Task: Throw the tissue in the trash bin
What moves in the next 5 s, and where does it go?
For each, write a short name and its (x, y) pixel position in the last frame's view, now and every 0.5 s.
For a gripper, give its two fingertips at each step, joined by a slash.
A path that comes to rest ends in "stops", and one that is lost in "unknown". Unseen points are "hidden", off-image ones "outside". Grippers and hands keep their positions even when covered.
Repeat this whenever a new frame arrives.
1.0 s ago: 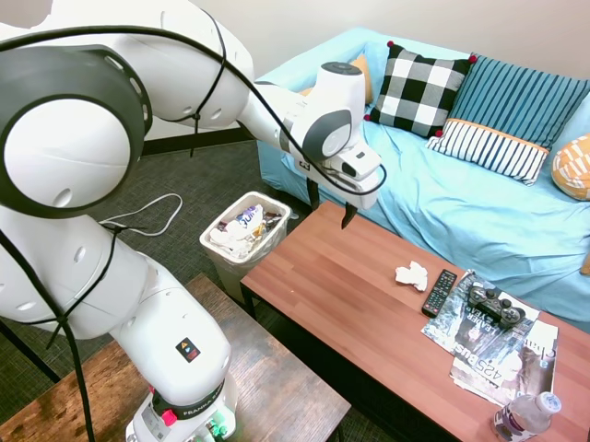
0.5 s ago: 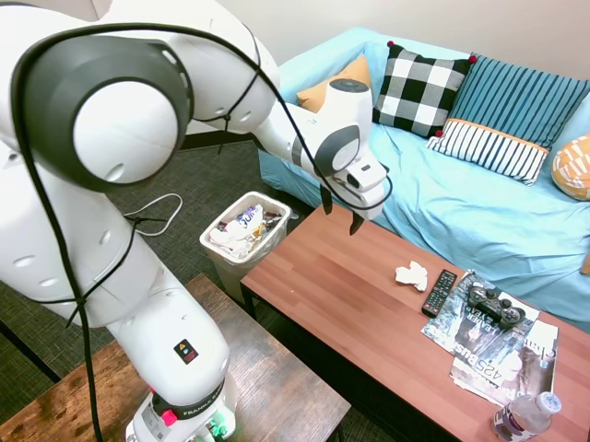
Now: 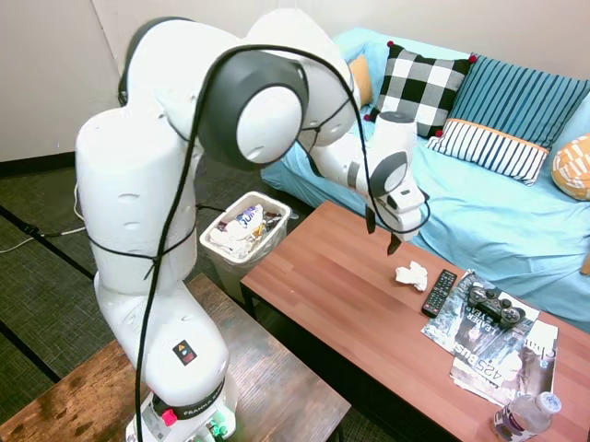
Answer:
crumpled white tissue: (412, 275) (412, 275) (412, 275) (412, 277) (412, 278) (410, 276) (380, 231) (347, 187) (277, 167) (240, 186) (242, 224)
gripper: (389, 249)/(372, 230) (407, 263)/(395, 243) (415, 275)/(406, 256) (417, 286)/(409, 266) (417, 288)/(410, 269) (416, 285)/(412, 274) (411, 257)/(410, 255) (347, 184)/(347, 184) (265, 163)/(265, 163) (239, 178)/(239, 178) (246, 182)/(239, 179)

